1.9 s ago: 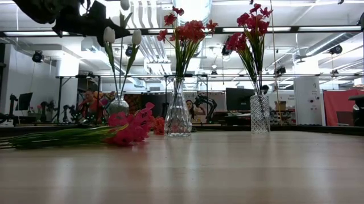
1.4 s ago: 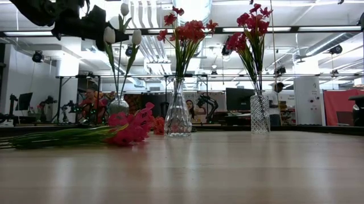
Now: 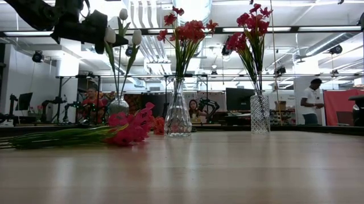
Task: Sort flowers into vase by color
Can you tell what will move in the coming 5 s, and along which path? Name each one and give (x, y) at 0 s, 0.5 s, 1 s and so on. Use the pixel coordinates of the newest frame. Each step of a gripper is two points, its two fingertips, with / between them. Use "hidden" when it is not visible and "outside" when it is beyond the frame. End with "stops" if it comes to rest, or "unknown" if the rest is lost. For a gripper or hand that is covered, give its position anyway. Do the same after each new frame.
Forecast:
white tulip: (121, 58) (121, 59) (121, 60) (120, 61) (120, 61) (118, 67) (116, 74) stops
robot's left gripper: (128, 41)/(128, 41) (128, 41)/(128, 41) (128, 43)/(128, 42) (128, 44)/(128, 43) (128, 44)/(128, 43) (127, 45)/(128, 42) (125, 32)/(126, 26) (122, 10)/(122, 1) outside outside (78, 3)/outside
robot's right gripper: outside outside outside outside outside outside outside outside (238, 25)/(236, 39) (332, 47)/(324, 60) outside

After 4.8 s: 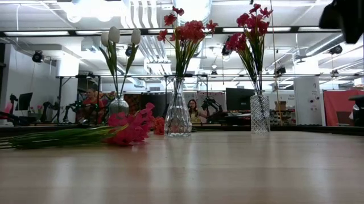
red flower bunch: hidden hidden hidden hidden hidden (361, 129) (355, 126) (315, 66) (267, 5) (231, 3) (212, 4)
robot's left gripper: outside (71, 28)/(54, 8) (78, 45)/(56, 36) (86, 44)/(64, 39) (88, 43)/(66, 40) (92, 42)/(74, 40) (93, 41)/(75, 39) (103, 32)/(84, 27) (117, 25)/(105, 23) (147, 3)/outside (143, 19)/(140, 9)
robot's right gripper: outside/(354, 42) outside outside outside outside outside outside (314, 43)/(314, 44) outside outside outside

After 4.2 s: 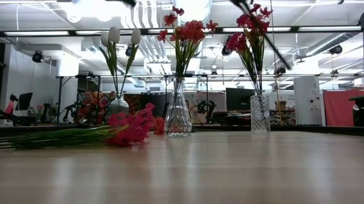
red flower bunch: (242, 3) (223, 3) (205, 4) (186, 5) (185, 6) (185, 8) (184, 10) (184, 10) (183, 12) (182, 15) (181, 19)
robot's left gripper: (132, 3)/outside (148, 8)/outside (147, 36)/(147, 30) (161, 63)/(165, 61) (162, 78)/(168, 77) (169, 88)/(176, 87) (171, 88)/(179, 86) (178, 90)/(186, 88) (180, 89)/(184, 88) (180, 90)/(183, 89) (179, 91)/(182, 90)
robot's right gripper: outside outside outside outside outside outside outside outside outside (180, 6)/(180, 7) (182, 9)/(182, 9)

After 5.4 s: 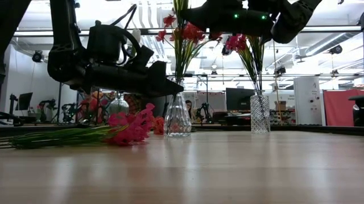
red flower bunch: (181, 22) (180, 30) (180, 39) (179, 49) (179, 57) (179, 60) (179, 63) stops
robot's left gripper: (179, 92)/(182, 91) (179, 92)/(182, 91) (179, 92)/(182, 91) (179, 92)/(182, 91) (179, 91)/(182, 90) (179, 91)/(182, 90) (178, 92)/(182, 91) (177, 90)/(183, 88) (174, 86)/(180, 83) (162, 77)/(167, 74) (115, 71)/(114, 66)
robot's right gripper: (181, 14)/(181, 14) (180, 24)/(180, 24) (179, 37)/(179, 37) (180, 45)/(180, 45) (177, 64)/(177, 64) (177, 63)/(178, 63) (176, 61)/(179, 63) (180, 58)/(183, 62) (183, 54)/(186, 58) (191, 53)/(193, 58) (210, 54)/(210, 60)

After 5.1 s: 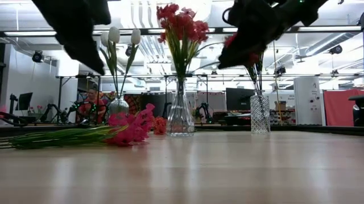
red flower bunch: (181, 65) (193, 68) stops
red flower bunch: (185, 68) (198, 69) stops
tapered glass vase: (180, 111) (195, 110) stops
pink flower bunch: (78, 133) (78, 133) (78, 133) (78, 133) (81, 125) (87, 106) (94, 86) (104, 12) (156, 0) (181, 0) (196, 0)
robot's left gripper: (103, 73)/(102, 68) (77, 95)/(73, 90) (86, 84)/(80, 79) (53, 107)/(44, 105) (19, 147)/outside (18, 151)/(17, 152) (46, 98)/(46, 98) outside outside outside outside
robot's right gripper: (217, 59)/(217, 66) (235, 66)/(232, 74) (213, 34)/(211, 43) (206, 3)/(203, 12) outside outside outside (251, 21)/(243, 28) outside outside outside

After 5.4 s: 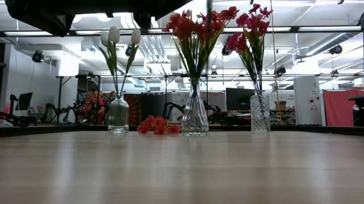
pink flower bunch: (209, 0) (249, 0) (271, 3) (284, 6) (281, 5) (279, 5) (276, 7) (272, 13) (270, 16) (264, 21) (260, 25)
robot's left gripper: outside (193, 2)/outside outside (215, 6)/(224, 1) (215, 10)/(224, 6) (219, 1)/outside (248, 21)/(262, 20) (248, 27)/(262, 29) (247, 33)/(261, 36) (246, 37)/(260, 41) (246, 40)/(259, 44)
robot's right gripper: outside outside (275, 16)/(275, 16) (282, 17)/(283, 17) (274, 12)/(274, 12) (272, 11)/(272, 11) (272, 10)/(273, 10) (268, 18)/(269, 18) (266, 17)/(267, 18) (262, 18)/(263, 18) (255, 20)/(256, 20)

